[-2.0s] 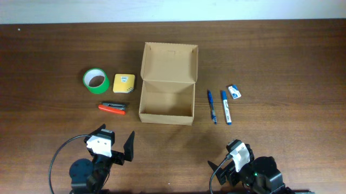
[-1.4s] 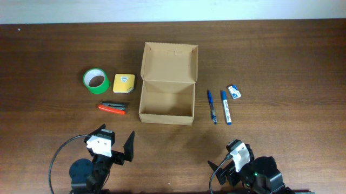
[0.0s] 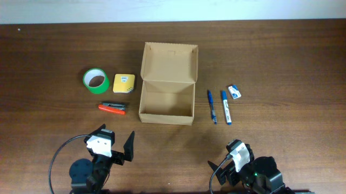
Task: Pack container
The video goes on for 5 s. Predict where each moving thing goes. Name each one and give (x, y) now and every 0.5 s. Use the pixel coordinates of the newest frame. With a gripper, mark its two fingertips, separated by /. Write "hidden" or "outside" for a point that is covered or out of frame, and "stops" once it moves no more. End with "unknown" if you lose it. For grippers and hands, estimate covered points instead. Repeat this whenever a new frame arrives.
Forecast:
green tape roll: (96, 81) (96, 81) (96, 81) (96, 81) (96, 81) (96, 81) (96, 81) (96, 81) (96, 82) (97, 84) (85, 72)
robot's left gripper: (106, 126)/(133, 133) (107, 126)/(133, 133) (112, 127)/(137, 135) (95, 109)/(124, 110) (78, 83)/(111, 82) (88, 80)/(117, 79) (90, 76)/(116, 73) (92, 77)/(116, 74) (101, 81)/(114, 79) (108, 82)/(108, 81) (96, 66)/(97, 66)

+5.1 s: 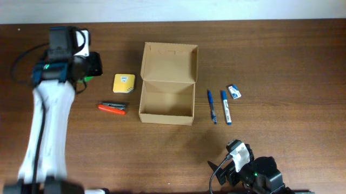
green tape roll: (82, 69) (124, 80) (150, 91) (163, 94) (160, 93) (155, 93) (159, 99) (163, 101) stops
robot's left gripper: (93, 63)/(94, 63) (146, 84)/(147, 84) (170, 91)/(171, 92) (176, 91)/(176, 91) (170, 90)/(171, 90) (169, 90)/(169, 90) (168, 94)/(169, 95) (162, 93)/(176, 96) (162, 88)/(176, 92) (126, 95)/(142, 96) (132, 107)/(146, 109)

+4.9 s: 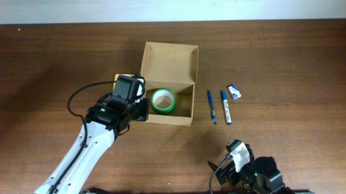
robot's left gripper: (132, 105)/(147, 107) (136, 110)/(149, 111) (143, 113)/(154, 113) (141, 116)/(153, 116) (118, 115)/(135, 116) (103, 130)/(120, 130) (103, 122)/(123, 122) (97, 87)/(123, 84) (97, 81)/(121, 81) (106, 83)/(129, 86) (110, 81)/(132, 84)

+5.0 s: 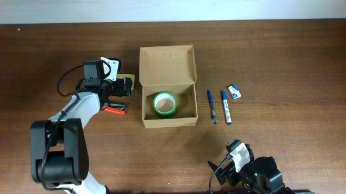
yellow memo pad: (124, 83) (124, 83) (124, 83) (124, 83) (124, 83) (124, 83) (123, 83) (118, 70) (114, 56) (146, 71) (177, 87)
robot's left gripper: (110, 81)/(132, 84) (112, 83)/(134, 85) (113, 82)/(134, 84) (114, 82)/(136, 85) (114, 83)/(136, 86) (114, 84)/(137, 87) (117, 84)/(134, 86) (111, 72)/(129, 75) (95, 55)/(116, 58) (140, 76)/(159, 83) (168, 89)/(185, 95)

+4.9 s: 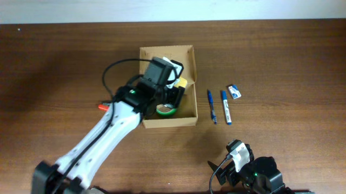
yellow memo pad: (175, 85) (186, 95) (184, 97) (182, 102) (181, 106) stops
robot's left gripper: (165, 87)/(182, 94) (176, 97)/(193, 101) (173, 98)/(190, 100) (170, 98)/(193, 100) (174, 98)/(189, 100) (166, 97)/(166, 97) (161, 99)/(161, 99) (159, 101)/(159, 101) (157, 104)/(157, 104) (155, 102)/(155, 102) (155, 101)/(155, 101)

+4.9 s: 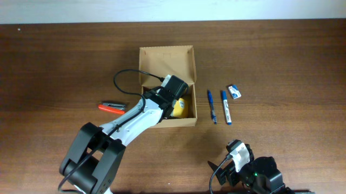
robot's left gripper: (155, 101)/(155, 101) (155, 99)/(155, 99) (154, 99)/(154, 99) (152, 98)/(152, 98) (153, 99)/(153, 99) (153, 103)/(153, 103) (148, 99)/(148, 99) (159, 90)/(159, 90) (145, 79)/(145, 79) (107, 100)/(107, 100) (90, 110)/(113, 89)

